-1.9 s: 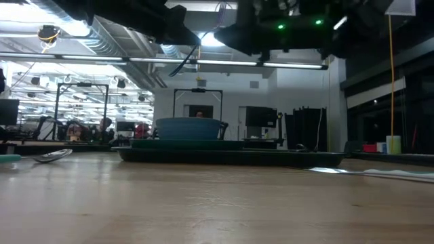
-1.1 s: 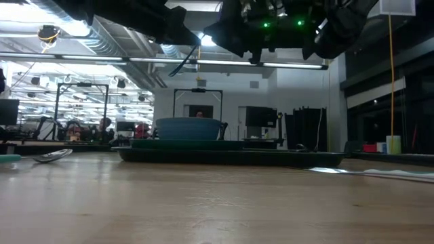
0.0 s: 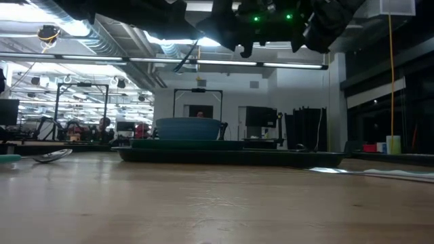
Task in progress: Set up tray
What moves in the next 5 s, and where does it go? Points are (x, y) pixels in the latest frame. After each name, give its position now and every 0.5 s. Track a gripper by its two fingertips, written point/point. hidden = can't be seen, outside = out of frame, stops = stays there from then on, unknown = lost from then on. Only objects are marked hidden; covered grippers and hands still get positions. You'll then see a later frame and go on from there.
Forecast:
fork with teal handle: (198, 39) (198, 37) (198, 36) (199, 36) (200, 36) (221, 46) (258, 68) (271, 80) (272, 75) (283, 80) (281, 110)
robot's left gripper: (201, 36)/(201, 36) (201, 32)/(201, 32) (201, 32)/(201, 32) (201, 30)/(202, 30) (194, 20)/(199, 20) (177, 31)/(179, 29) (162, 37)/(162, 37) (162, 45)/(162, 45) stops
robot's right gripper: (197, 26)/(204, 34) (200, 25)/(205, 31) (202, 23)/(202, 23) (202, 22)/(202, 22) (202, 23)/(203, 23) (218, 39)/(218, 39) (258, 59)/(258, 59) (267, 73)/(267, 73) (267, 65)/(267, 66) (278, 73)/(278, 73) (274, 107)/(274, 107)

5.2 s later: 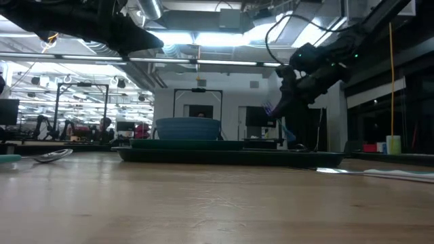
fork with teal handle: (279, 122) (278, 132) (277, 136) (277, 136) (276, 137) (273, 144) (270, 150) stops
robot's right gripper: (272, 116)/(272, 116) (272, 127)/(272, 127) (270, 136)/(270, 137) (270, 136)/(270, 136) (270, 136)/(271, 137) (270, 136)/(271, 138) (269, 135)/(271, 137) (271, 136)/(272, 137) (265, 133)/(267, 134) (266, 134)/(269, 135) (267, 135)/(272, 136)

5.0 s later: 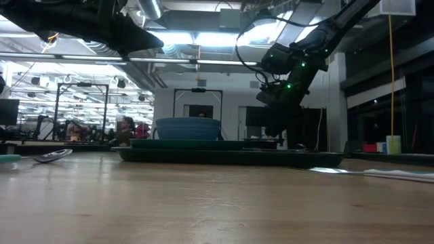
fork with teal handle: (270, 150) (270, 150) (270, 150) (270, 150) (270, 150) (270, 150) (271, 150) (272, 149) (274, 147) (277, 146) (278, 145)
robot's right gripper: (267, 135)/(272, 136) (267, 139)/(271, 140) (267, 150)/(272, 149) (267, 155)/(272, 154) (268, 155)/(272, 154) (270, 154)/(270, 154) (271, 155)/(272, 155) (277, 156)/(277, 156) (272, 144)/(273, 144) (278, 144)/(278, 144) (278, 143)/(278, 143)

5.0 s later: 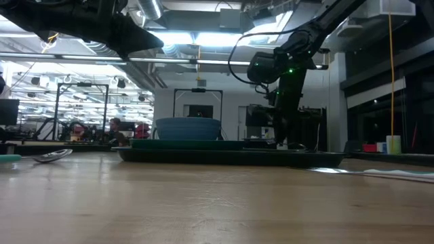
robot's left gripper: (162, 43)/(162, 43) (162, 43)/(162, 43) (162, 43)/(162, 43) (162, 43)/(162, 42) (162, 43)/(162, 42) (162, 43)/(162, 42) (162, 43)/(162, 42) (162, 44)/(162, 44) (162, 41)/(162, 41) (153, 67)/(153, 67) (130, 83)/(130, 83)
robot's right gripper: (278, 143)/(278, 143) (281, 144)/(281, 144) (280, 149)/(281, 149) (280, 150)/(281, 150) (280, 153)/(281, 153) (279, 153)/(282, 153) (275, 135)/(279, 136) (269, 89)/(269, 89) (250, 89)/(250, 90) (251, 92)/(251, 92) (246, 84)/(246, 84)

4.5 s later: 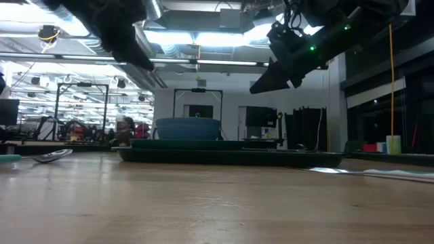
robot's left gripper: (152, 68)/(152, 68) (129, 85)/(129, 85) (116, 103)/(115, 101) (104, 106)/(102, 103) (92, 109)/(88, 104) (82, 137)/(75, 133) (69, 148)/(59, 144) (71, 150)/(62, 145) (72, 151)/(62, 146) (70, 152)/(59, 147) (69, 151)/(62, 148)
robot's right gripper: (251, 92)/(251, 92) (246, 84)/(246, 84) (246, 84)/(247, 84) (246, 84)/(247, 84) (246, 84)/(247, 84) (244, 83)/(245, 83) stops

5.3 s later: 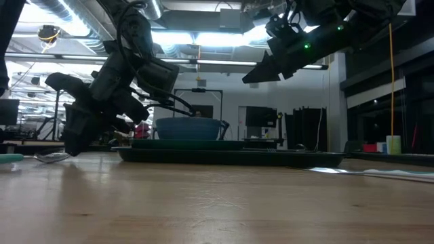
spoon with teal handle: (31, 158) (32, 159) (30, 159) (34, 159) (32, 159) (31, 159) (29, 159) (27, 159) (25, 159) (21, 159) (58, 153)
robot's left gripper: (72, 152)/(68, 151) (71, 152)/(68, 151) (64, 149)/(61, 148) (70, 151)/(66, 150) (66, 150)/(63, 149) (68, 151)/(58, 147) (46, 156)/(36, 152) (45, 155)/(35, 151) (51, 158)/(43, 154) (52, 158)/(47, 156) (56, 147)/(56, 147)

